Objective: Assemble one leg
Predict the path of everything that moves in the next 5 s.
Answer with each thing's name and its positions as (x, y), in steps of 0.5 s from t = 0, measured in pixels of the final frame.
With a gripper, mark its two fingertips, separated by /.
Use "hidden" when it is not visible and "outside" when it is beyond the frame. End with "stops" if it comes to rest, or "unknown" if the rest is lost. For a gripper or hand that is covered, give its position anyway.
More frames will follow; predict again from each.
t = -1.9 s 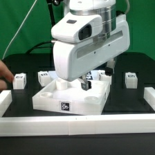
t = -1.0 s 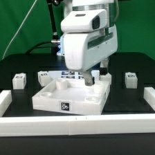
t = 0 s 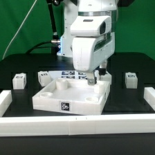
white square tabletop: (73, 95) (73, 95) (73, 95) (73, 95) (72, 95) (74, 96) (78, 98) (84, 99) (101, 101) (116, 103) (120, 105)
gripper: (93, 83)/(101, 75) (85, 84)/(93, 76) (83, 87)/(90, 79) (85, 91)/(92, 83) (88, 88)/(89, 86) (88, 88)/(88, 87) (87, 89)/(87, 88) (89, 89)/(89, 88) (103, 91)/(102, 90) (117, 94)/(117, 93) (120, 94)/(120, 93)

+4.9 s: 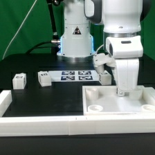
gripper: (120, 94)/(120, 93) (121, 98)/(118, 90) (122, 99)/(118, 89) (126, 81)/(125, 74) (121, 82)/(127, 75) (119, 82)/(137, 77) (121, 80)/(144, 77) (121, 80)/(145, 78) (120, 79)/(143, 77) (122, 78)/(144, 77) (122, 82)/(144, 81)

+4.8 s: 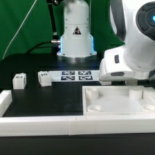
white table leg with tags: (131, 80) (132, 80) (132, 80) (133, 78) (136, 69) (139, 63) (145, 69) (149, 73) (148, 67) (146, 67) (145, 68)
gripper: (122, 83)/(145, 81) (122, 82)/(144, 82) (127, 83)/(139, 82) (128, 83)/(138, 82) (131, 69)/(142, 68) (133, 64)/(143, 63) (142, 66)/(154, 64) (143, 72)/(154, 70) (142, 61)/(154, 58) (142, 60)/(154, 57) (140, 61)/(153, 59)

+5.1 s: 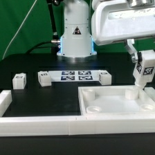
white table leg with tags: (145, 69) (148, 77) (152, 85) (151, 90) (149, 91) (148, 90) (148, 90) (148, 90) (148, 90) (148, 90) (150, 90)
gripper: (140, 61)/(153, 59) (140, 67)/(153, 65) (146, 76)/outside (150, 80)/outside (142, 82)/outside (135, 85)/outside (134, 85)/outside (134, 79)/outside (137, 84)/outside (136, 85)/outside (143, 83)/outside

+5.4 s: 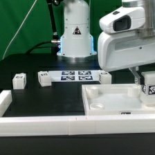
gripper: (143, 83)/outside (146, 83)/outside (150, 83)/outside (141, 84)/outside (132, 86)/outside (139, 85)/outside (144, 85)/outside (144, 84)/outside (147, 83)/outside (147, 84)/(154, 87) (138, 83)/outside

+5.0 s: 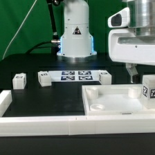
gripper: (138, 83)/outside (137, 85)/outside (136, 86)/outside (144, 85)/outside (145, 84)/outside (149, 84)/outside (147, 83)/outside (138, 84)/outside (136, 84)/outside (146, 84)/outside (145, 84)/outside

